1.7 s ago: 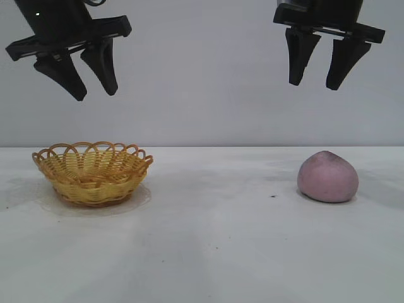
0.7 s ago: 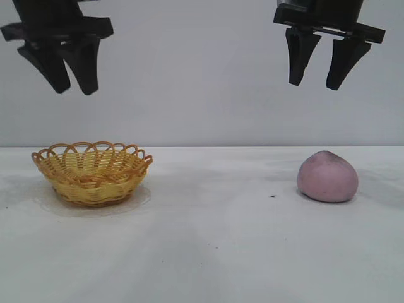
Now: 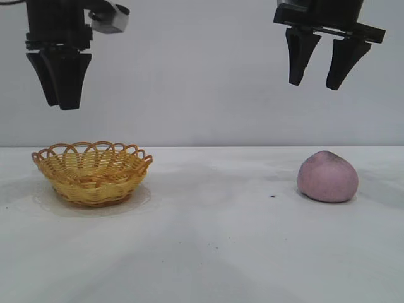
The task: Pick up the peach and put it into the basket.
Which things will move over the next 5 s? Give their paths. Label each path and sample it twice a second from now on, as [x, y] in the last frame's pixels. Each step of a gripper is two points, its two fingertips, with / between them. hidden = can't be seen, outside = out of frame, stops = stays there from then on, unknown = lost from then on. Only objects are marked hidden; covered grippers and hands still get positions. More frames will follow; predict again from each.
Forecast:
yellow wicker basket: [93, 174] [95, 173] [97, 173] [144, 153] [174, 146] [182, 156] [182, 170] stops
robot's left gripper: [60, 112]/[68, 115] [76, 143]/[82, 146] [74, 170]/[76, 171] [105, 127]/[105, 127] [129, 138]/[129, 138] [129, 165]/[129, 165] [122, 171]/[136, 162] [98, 161]/[141, 138] [15, 106]/[42, 110] outside outside

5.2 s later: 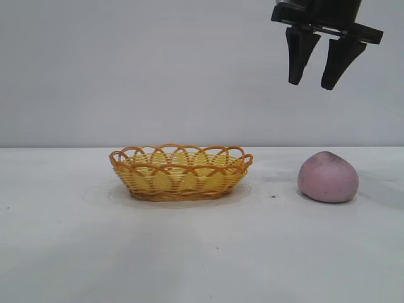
pink peach: [328, 177] [328, 177] [328, 177] [328, 177] [328, 177] [328, 177] [328, 177] [329, 179] [286, 127] [233, 96] [193, 151]
robot's right gripper: [294, 91]/[318, 95] [299, 92]/[323, 96] [301, 93]/[325, 96] [301, 93]/[325, 97] [298, 92]/[323, 97] [317, 134]/[347, 136] [315, 150]/[341, 151] [318, 182]/[332, 183] [313, 129]/[313, 129] [224, 91]/[224, 91] [185, 149]/[193, 150]

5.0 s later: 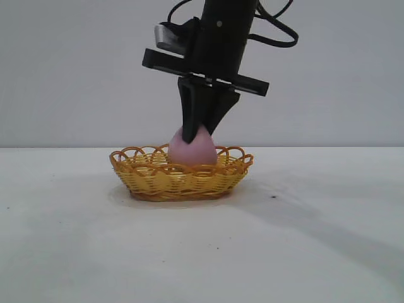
pink peach: [193, 151] [183, 165] stops
robot's right gripper: [185, 149]/[193, 150] [181, 134]/[207, 139] [298, 90]/[323, 93] [378, 43]/outside outside outside stops

